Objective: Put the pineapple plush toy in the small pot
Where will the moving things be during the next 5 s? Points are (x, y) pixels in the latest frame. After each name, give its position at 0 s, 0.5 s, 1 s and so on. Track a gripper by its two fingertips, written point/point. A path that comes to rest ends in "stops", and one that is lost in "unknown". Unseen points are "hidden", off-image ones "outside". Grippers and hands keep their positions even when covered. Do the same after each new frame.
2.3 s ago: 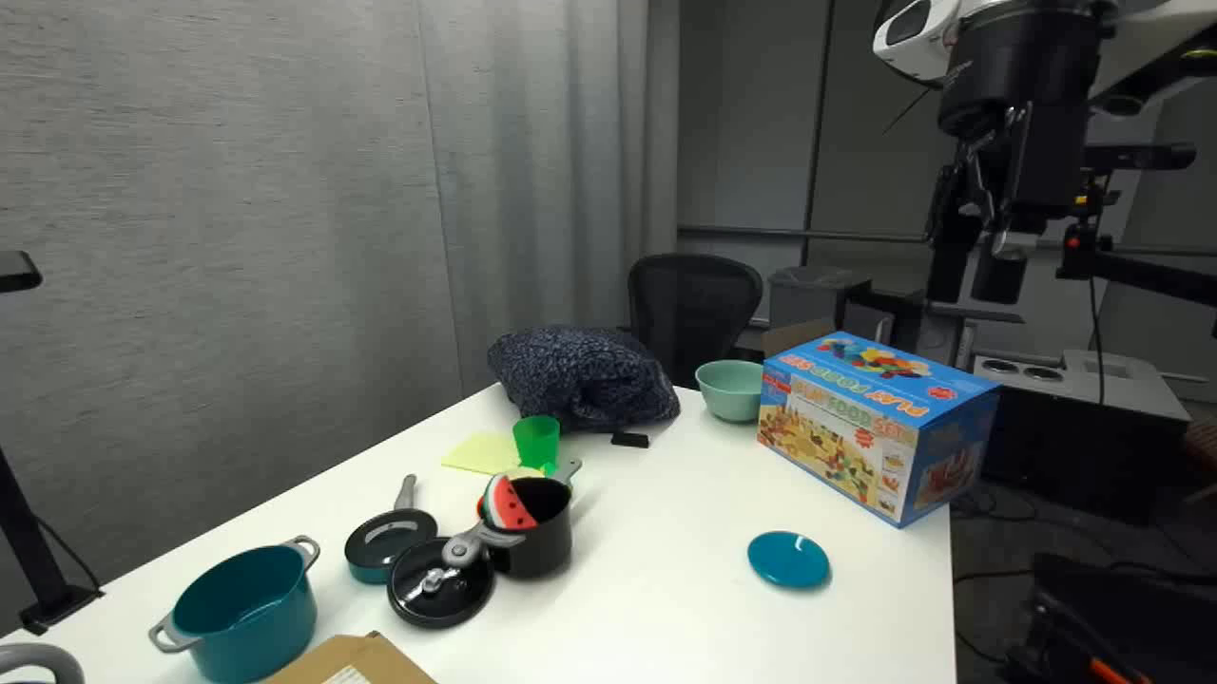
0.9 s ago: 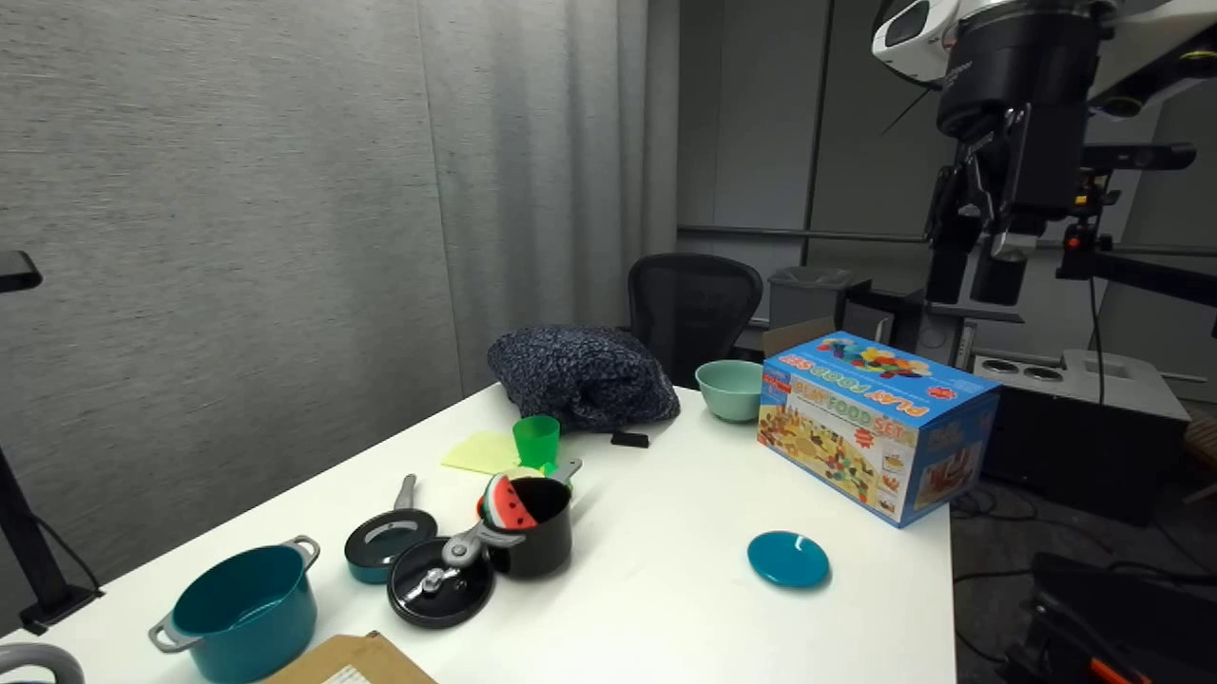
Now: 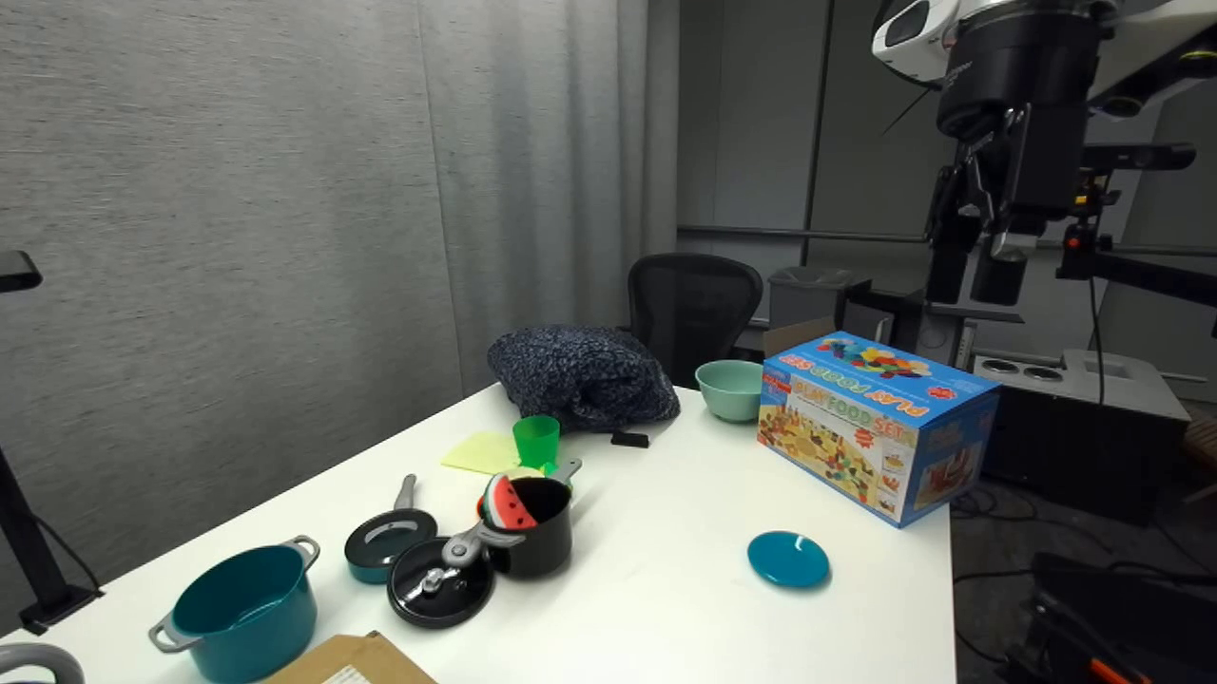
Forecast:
gripper: (943, 302)/(990, 303) (890, 316)/(912, 321) (848, 429)/(860, 451) (848, 428)/(859, 450) (847, 436)/(857, 460) (786, 540)/(777, 582) outside outside outside outside outside

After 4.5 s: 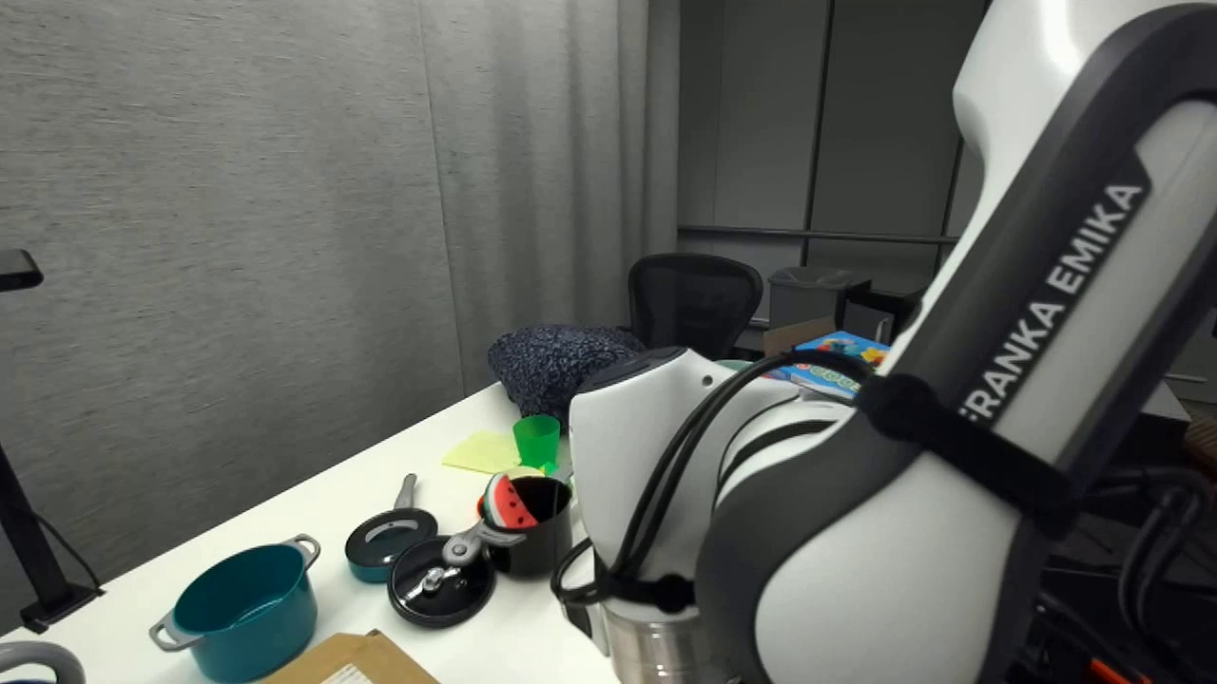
pineapple plush toy: hidden hidden hidden hidden hidden (673, 585) (678, 537) (676, 501) (647, 490) (595, 472) (543, 455)
gripper: outside outside outside outside outside (686, 674)/outside (684, 512)/(680, 521) (688, 490)/(683, 497) (656, 480)/(650, 487) (604, 464)/(598, 470) (551, 443)/(543, 448)

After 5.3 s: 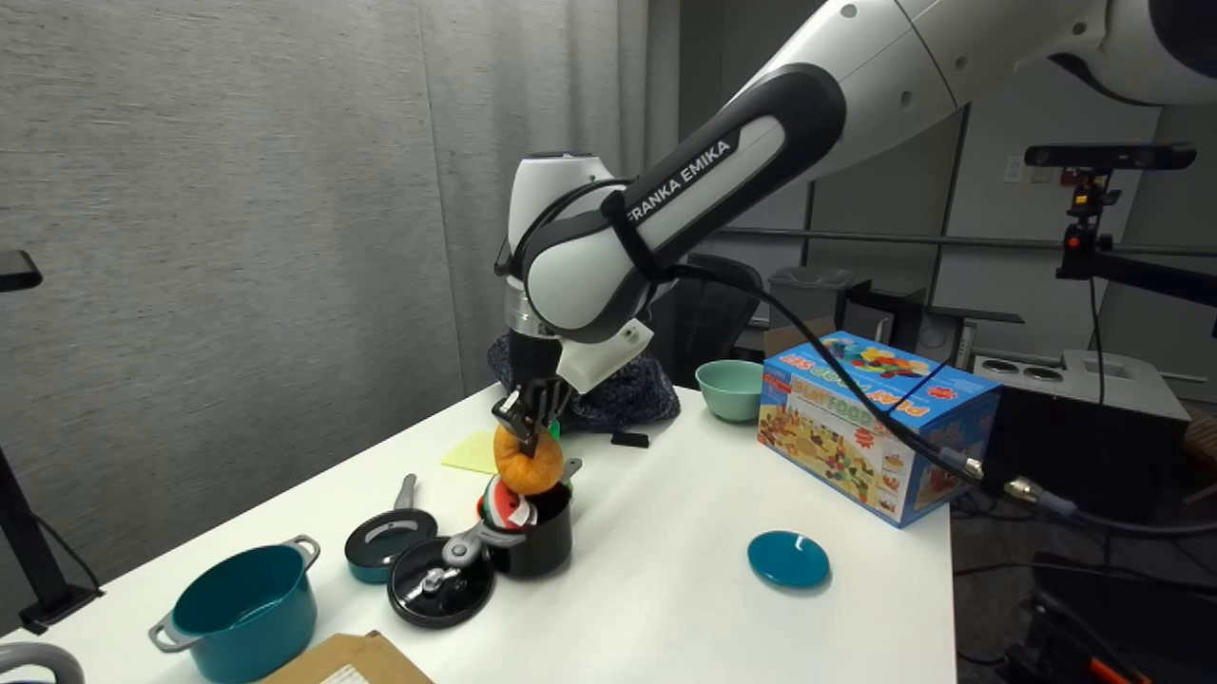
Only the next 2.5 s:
pineapple plush toy: (529, 458) (529, 489) (530, 494) (538, 484) stops
gripper: (538, 448)/(530, 454) (537, 485)/(530, 491) (548, 479)/(527, 499) (552, 442)/(508, 478) (539, 415)/(494, 450) (571, 382)/(530, 414)

